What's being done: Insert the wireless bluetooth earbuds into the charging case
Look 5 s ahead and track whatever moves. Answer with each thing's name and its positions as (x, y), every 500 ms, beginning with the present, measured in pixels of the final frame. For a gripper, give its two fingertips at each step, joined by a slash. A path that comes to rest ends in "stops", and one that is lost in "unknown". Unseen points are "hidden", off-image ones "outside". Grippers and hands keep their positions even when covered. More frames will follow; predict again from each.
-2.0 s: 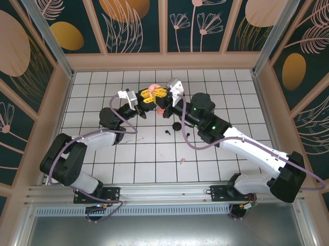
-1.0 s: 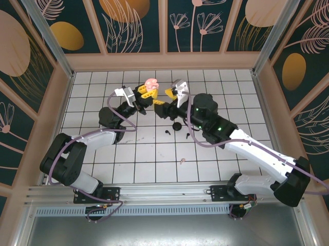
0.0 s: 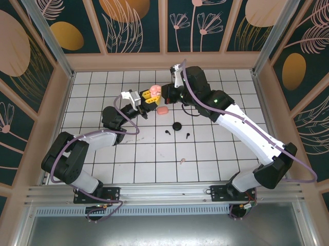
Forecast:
round pink charging case: (155, 91) (155, 91) (155, 91) (155, 91) (149, 93) (146, 97) stops
robot's left gripper: (158, 93)/(160, 96) (158, 93)/(160, 96) (158, 93)/(160, 96) (157, 93)/(159, 96) (151, 94)/(153, 97) (148, 98)/(151, 101) stops
robot's right gripper: (162, 89)/(163, 89) (162, 91)/(162, 91) (158, 94)/(159, 94) (164, 93)/(165, 93) (186, 136)/(197, 139) (182, 151)/(192, 156) (182, 157)/(190, 161) (180, 157)/(187, 161) (181, 159)/(186, 161) (183, 159)/(186, 160) (179, 142)/(181, 143)

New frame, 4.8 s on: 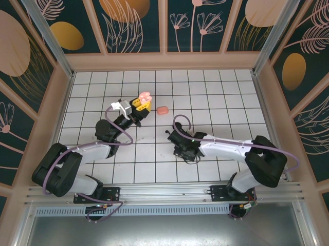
round pink charging case: (145, 98) (145, 97) (150, 102) (155, 99) (156, 97) (156, 97) (156, 97) (156, 96) (156, 95) (157, 96) (160, 101)
robot's left gripper: (147, 99)/(150, 102) (147, 98)/(150, 101) (152, 104)/(154, 107) (158, 100)/(159, 103) (158, 99)/(160, 102) (158, 99)/(160, 102) (159, 99)/(160, 102) (158, 98)/(160, 102) (159, 96)/(160, 100) (159, 97)/(161, 101) (162, 100)/(163, 103)
robot's right gripper: (180, 152)/(182, 153) (178, 110)/(180, 111) (172, 82)/(175, 82) (162, 87)/(165, 87) (159, 92)/(161, 91) (158, 93)/(160, 92) (159, 94)/(160, 93) (157, 96)/(159, 95) (154, 92)/(165, 88) (167, 63)/(168, 63) (156, 88)/(156, 88)

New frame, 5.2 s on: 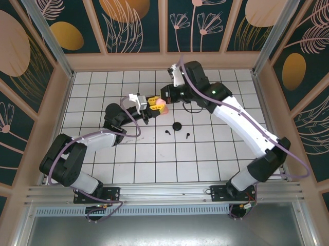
round pink charging case: (161, 103) (157, 104) (153, 118) stops
round black charging case: (177, 126) (177, 126) (177, 126) (177, 126) (177, 126) (177, 126) (177, 126) (177, 126) (175, 119) (171, 101) (162, 95)
robot's left gripper: (163, 101)/(164, 104) (158, 105)/(160, 106) (154, 119)/(155, 119) (148, 116)/(151, 114) (136, 111)/(143, 107) (125, 91)/(135, 89) (113, 87)/(127, 84) (113, 89)/(127, 85) (118, 89)/(130, 86) (142, 104)/(150, 104) (152, 107)/(156, 107)
robot's right gripper: (161, 94)/(161, 94) (183, 104)/(185, 105) (185, 114)/(188, 114) (183, 115)/(190, 117) (181, 118)/(192, 121) (177, 123)/(189, 123) (172, 124)/(183, 123) (174, 126)/(181, 125) (175, 122)/(182, 122) (170, 97)/(177, 99) (160, 89)/(166, 94)

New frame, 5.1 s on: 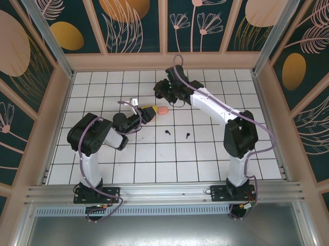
round black charging case: (159, 94) (155, 96) (154, 96) (154, 95) (154, 95) (155, 95) (161, 95) (167, 101) stops
robot's left gripper: (153, 106)/(157, 107) (154, 103)/(157, 103) (153, 100)/(156, 100) (152, 97)/(155, 97) (153, 96)/(154, 97) (154, 96)/(155, 96) (160, 96)/(161, 96) (166, 102)/(166, 103) stops
robot's right gripper: (157, 90)/(163, 94) (153, 92)/(159, 96) (152, 93)/(158, 97) (151, 93)/(157, 97) (151, 92)/(157, 97) (153, 86)/(163, 94) (179, 97)/(189, 100) (174, 103)/(182, 101) (170, 103)/(177, 101) (177, 100)/(184, 100) (172, 102)/(176, 100)

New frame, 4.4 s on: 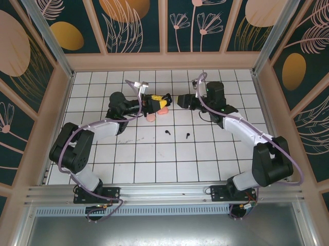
round black charging case: (167, 100) (167, 100) (167, 100) (168, 101) (172, 102) (176, 104) (172, 106) (169, 108) (168, 109) stops
robot's left gripper: (165, 100)/(166, 102) (165, 101)/(166, 103) (166, 102)/(166, 103) (165, 100)/(166, 102) (166, 95)/(169, 102) (169, 99)/(171, 106) (170, 105)/(170, 112) stops
robot's right gripper: (177, 98)/(183, 98) (174, 102)/(178, 101) (171, 102)/(175, 101) (170, 100)/(170, 100) (176, 98)/(176, 98) (183, 104)/(183, 104) (176, 106)/(176, 106) (173, 107)/(173, 107) stops

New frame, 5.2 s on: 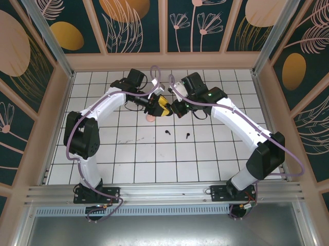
round black charging case: (168, 110) (169, 108) (171, 106) (160, 90) (143, 78) (138, 77) (137, 76) (137, 76) (137, 77) (138, 86) (146, 94)
robot's left gripper: (169, 107)/(168, 112) (168, 109)/(168, 110) (169, 107)/(169, 108) (158, 92)/(159, 93) (143, 81)/(145, 82) (138, 80)/(139, 81) (137, 79)/(139, 81) (137, 79)/(139, 81) (137, 80)/(139, 81) (138, 89)/(140, 91) (145, 99)/(146, 101)
robot's right gripper: (174, 108)/(174, 108) (174, 107)/(176, 105) (176, 93)/(185, 89) (184, 110)/(194, 109) (169, 133)/(178, 131) (163, 130)/(171, 127) (165, 131)/(170, 129) (165, 131)/(170, 129) (166, 131)/(168, 130) (169, 109)/(170, 109) (170, 77)/(172, 77)

